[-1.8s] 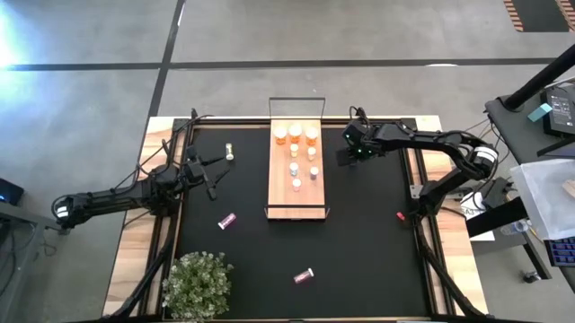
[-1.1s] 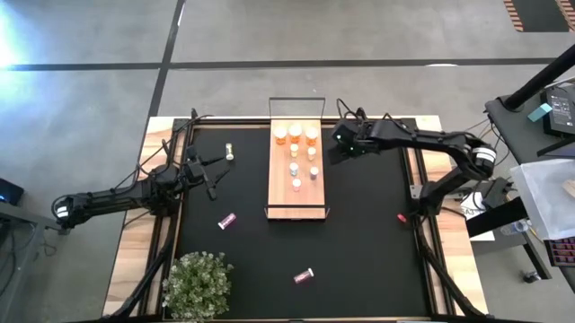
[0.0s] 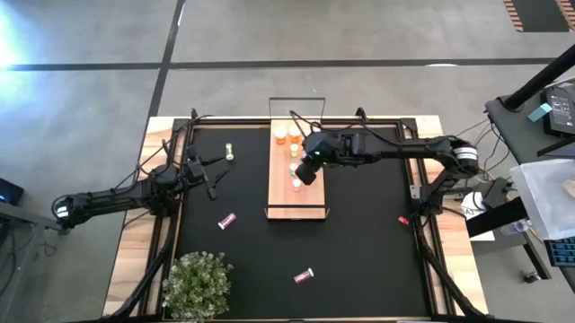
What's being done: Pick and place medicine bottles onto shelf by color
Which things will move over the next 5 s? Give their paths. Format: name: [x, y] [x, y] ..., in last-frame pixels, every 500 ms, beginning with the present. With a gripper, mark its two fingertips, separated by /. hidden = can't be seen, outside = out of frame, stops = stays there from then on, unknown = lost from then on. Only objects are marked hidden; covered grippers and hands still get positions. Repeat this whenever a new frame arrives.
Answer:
right gripper: [305, 163]/[311, 167] [289, 162]/[296, 165] [282, 166]/[289, 168] [278, 168]/[284, 170] [276, 170]/[282, 172] [275, 170]/[282, 172] [274, 170]/[283, 172] [273, 169]/[286, 172] [282, 166]/[295, 170] [311, 166]/[321, 173] [337, 191]/[343, 201]

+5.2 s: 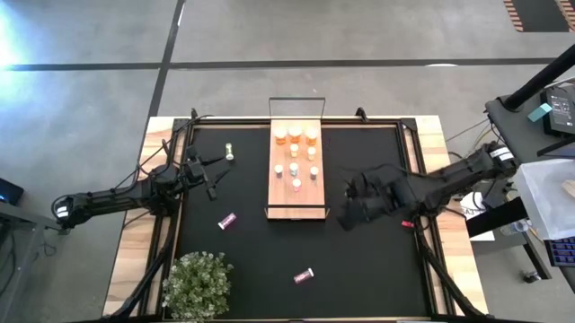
right gripper: [348, 203]/[352, 214] [357, 241]/[358, 252] [360, 265]/[362, 276] [347, 281]/[350, 293] [330, 281]/[334, 293] [315, 274]/[320, 285] [308, 271]/[313, 282] [304, 270]/[310, 280] [304, 270]/[309, 278] [307, 271]/[312, 277] [315, 269]/[321, 274]

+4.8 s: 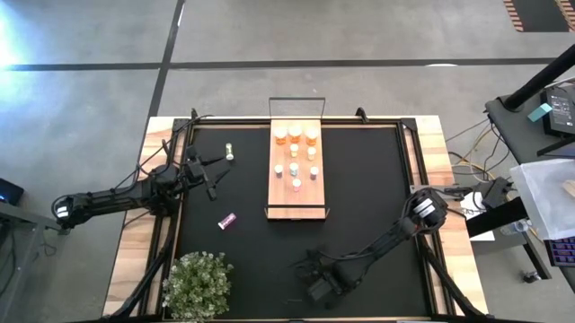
right gripper: [311, 270]/[316, 275] [322, 268]/[328, 272] [321, 267]/[327, 271] [317, 267]/[324, 272] [317, 266]/[327, 273] [315, 270]/[327, 275] [314, 270]/[327, 274] [313, 270]/[326, 274] [312, 269]/[325, 274] [311, 265]/[321, 273] [311, 263]/[319, 271]

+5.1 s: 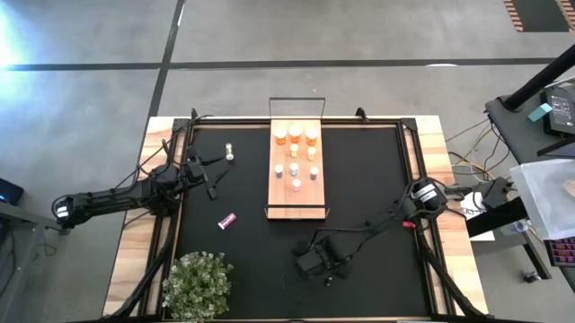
pink medicine bottle with white cap: hidden hidden hidden hidden hidden hidden [334, 241] [337, 192] [340, 176] [336, 182] [324, 188]
right gripper: [311, 262]/[319, 271] [313, 266]/[319, 272] [313, 264]/[319, 270] [313, 263]/[318, 269] [313, 262]/[318, 267] [320, 250]/[325, 256] [333, 239]/[336, 246] [337, 189]/[336, 196] [340, 174]/[338, 181] [336, 180]/[335, 186] [324, 185]/[323, 191]

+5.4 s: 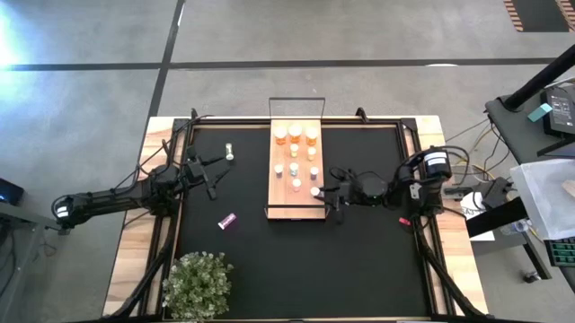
pink medicine bottle with white cap: [315, 193] [313, 192] [313, 191] [310, 193] [307, 195] stops

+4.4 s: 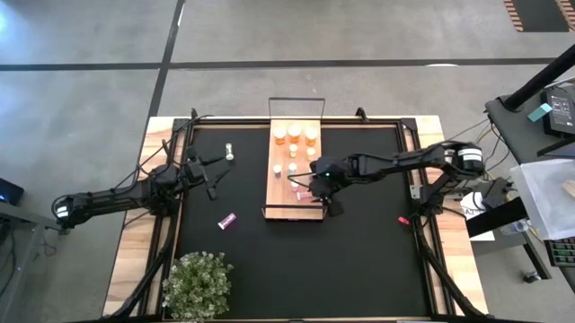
pink medicine bottle with white cap: [305, 195] [304, 195] [303, 195] [303, 194] [320, 192] [342, 193] [350, 194] stops
right gripper: [308, 190]/[311, 202] [307, 190]/[309, 200] [307, 190]/[308, 199] [308, 191]/[310, 198] [326, 189]/[327, 196] [348, 190]/[348, 197] [355, 191]/[353, 198] stops

